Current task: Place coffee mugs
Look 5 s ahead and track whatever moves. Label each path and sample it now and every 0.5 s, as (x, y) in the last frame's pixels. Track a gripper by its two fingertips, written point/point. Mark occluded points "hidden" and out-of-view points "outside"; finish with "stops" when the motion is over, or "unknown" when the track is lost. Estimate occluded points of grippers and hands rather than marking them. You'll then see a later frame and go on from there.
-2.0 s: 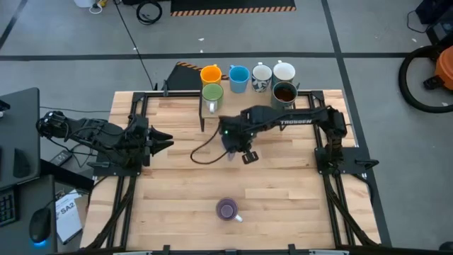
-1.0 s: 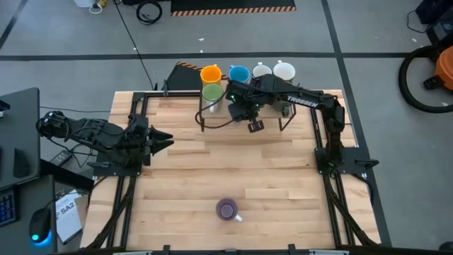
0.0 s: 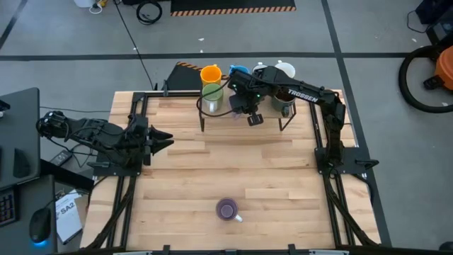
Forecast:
robot's right gripper: (242, 110)/(242, 108) (243, 113)/(243, 111) (244, 112)/(243, 108) (244, 112)/(242, 105) (244, 109)/(243, 102) (243, 108)/(241, 99) (246, 102)/(245, 93) (255, 100)/(255, 91) (255, 104)/(255, 96) (248, 104)/(250, 96) (248, 100)/(250, 92)

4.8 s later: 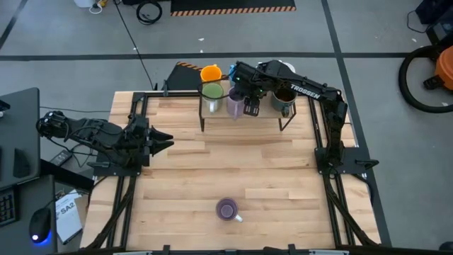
robot's left gripper: (173, 137)/(174, 142) (173, 137)/(174, 142) (173, 137)/(174, 142) (173, 137)/(174, 142) (173, 137)/(174, 142) (173, 138)/(174, 143) (173, 138)/(174, 143) (177, 140)/(178, 143) (182, 142)/(183, 144) stops
robot's right gripper: (249, 101)/(251, 93) (248, 106)/(251, 98) (243, 107)/(248, 101) (239, 106)/(244, 101) (243, 115)/(248, 110) (238, 137)/(240, 130) (225, 166)/(225, 157) (230, 196)/(228, 186) (238, 214)/(232, 205) (243, 217)/(235, 211) (244, 212)/(236, 208)

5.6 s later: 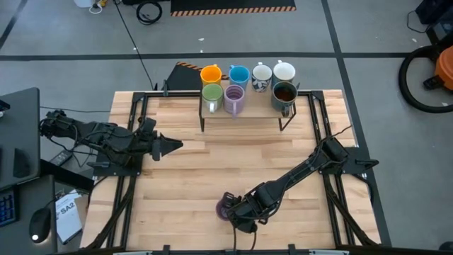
purple mug with white handle: (227, 210) (231, 210) (231, 203) hidden hidden (254, 120) (256, 111) (257, 100) stops
robot's right gripper: (241, 214)/(234, 211) (239, 215)/(237, 214) (241, 207)/(240, 206) (244, 184)/(243, 183) (244, 161)/(244, 160) (255, 141)/(254, 140) (258, 118)/(257, 117) (261, 108)/(260, 106) (262, 107)/(262, 106) stops

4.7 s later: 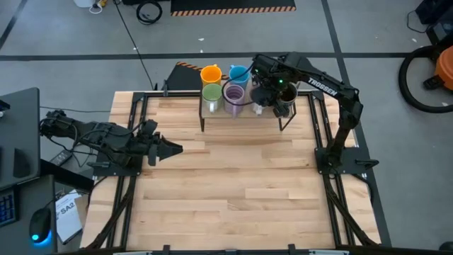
robot's left gripper: (182, 147)/(183, 150) (182, 147)/(183, 149) (182, 147)/(183, 150) (182, 147)/(183, 150) (182, 147)/(182, 150) (182, 147)/(182, 150) (181, 135)/(183, 140) (176, 126)/(178, 131) (166, 113)/(168, 117) (165, 118)/(166, 121) (170, 125)/(170, 126)
robot's right gripper: (263, 106)/(263, 105) (264, 109)/(263, 108) (265, 108)/(262, 103) (265, 104)/(262, 98) (265, 99)/(262, 93) (267, 100)/(265, 93) (258, 105)/(260, 98) (253, 102)/(255, 95) (256, 105)/(258, 99) (273, 110)/(273, 106) (279, 119)/(278, 117)

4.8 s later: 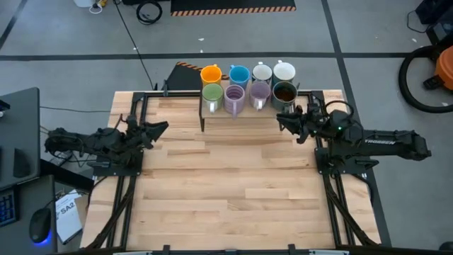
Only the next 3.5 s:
robot's right gripper: (276, 116)/(276, 113) (282, 123)/(281, 121) (288, 123)/(287, 122) (292, 113)/(292, 112) stops

